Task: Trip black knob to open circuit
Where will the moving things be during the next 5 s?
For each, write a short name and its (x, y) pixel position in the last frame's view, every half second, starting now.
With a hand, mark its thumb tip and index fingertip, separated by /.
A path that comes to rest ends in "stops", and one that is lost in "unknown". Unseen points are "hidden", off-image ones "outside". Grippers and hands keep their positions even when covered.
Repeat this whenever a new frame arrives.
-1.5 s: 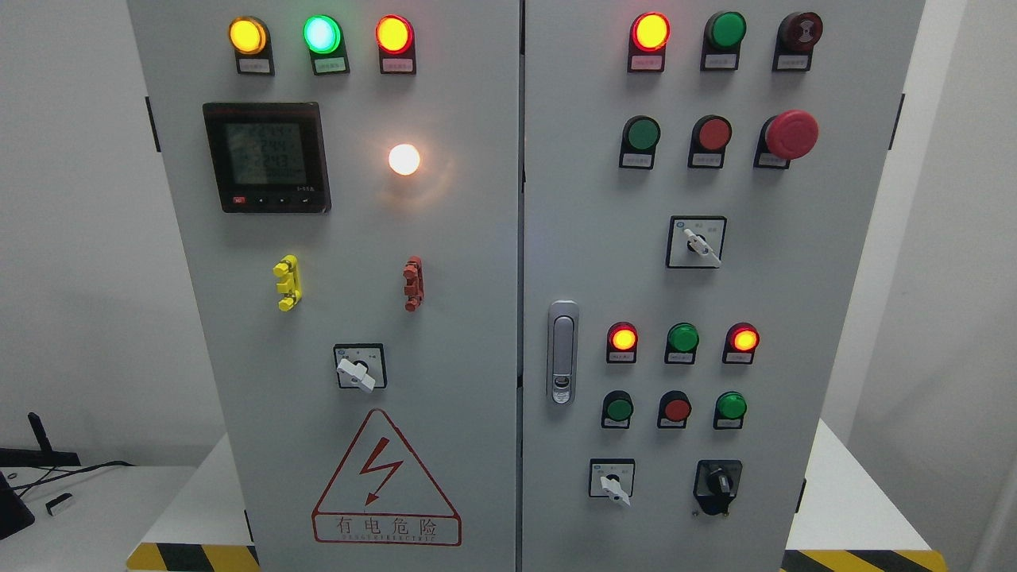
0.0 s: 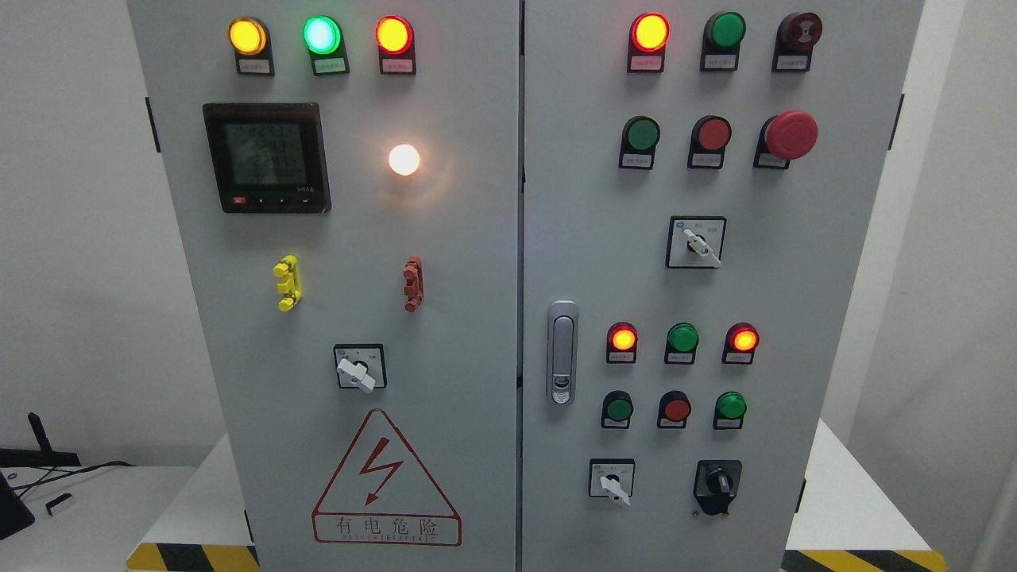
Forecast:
right robot hand: outside outside outside outside outside outside outside outside (737, 553)/(768, 537) (726, 553)/(755, 540) (718, 539)/(747, 528)

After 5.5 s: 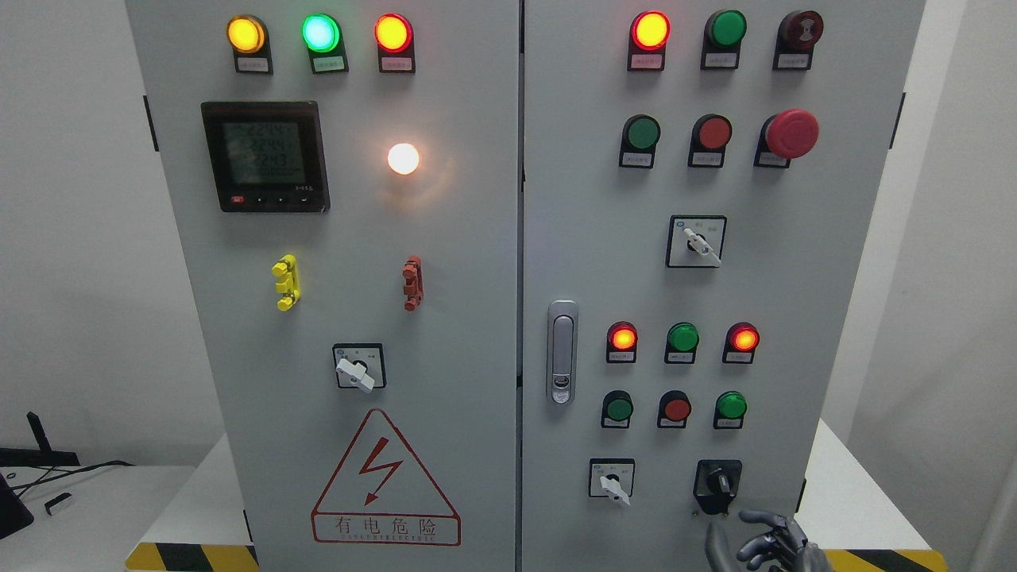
right robot hand: (714, 524)/(740, 515) (707, 513)/(736, 504) (715, 510)/(742, 502) (718, 508)/(745, 501) (710, 507)/(737, 499) (702, 507)/(729, 497) stops

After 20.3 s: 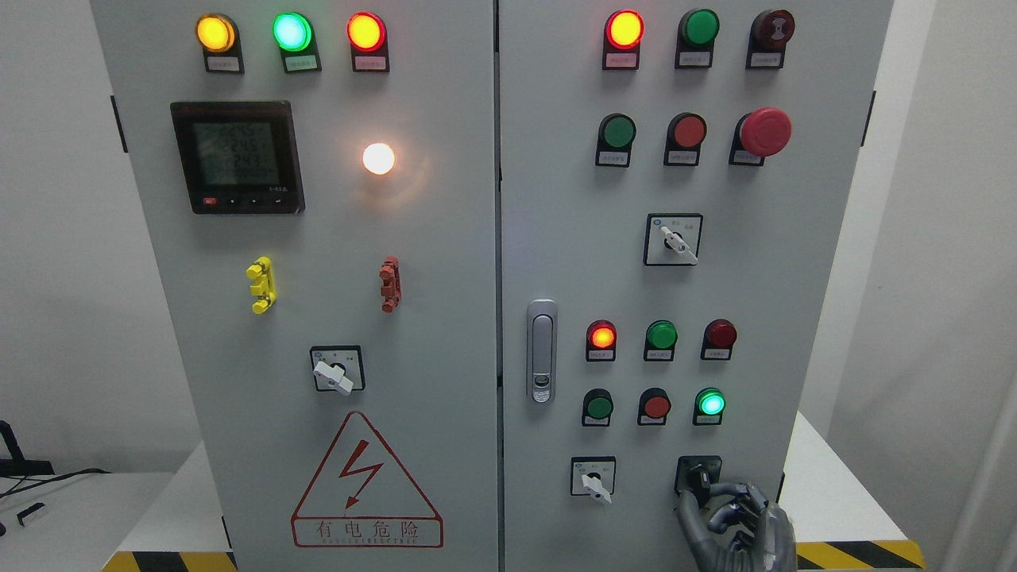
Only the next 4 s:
right robot hand: (686, 493)/(710, 489) (693, 494)/(717, 489) (698, 494)/(721, 489) (701, 494)/(725, 489) (706, 503)/(728, 497) (712, 517)/(735, 506) outside outside outside

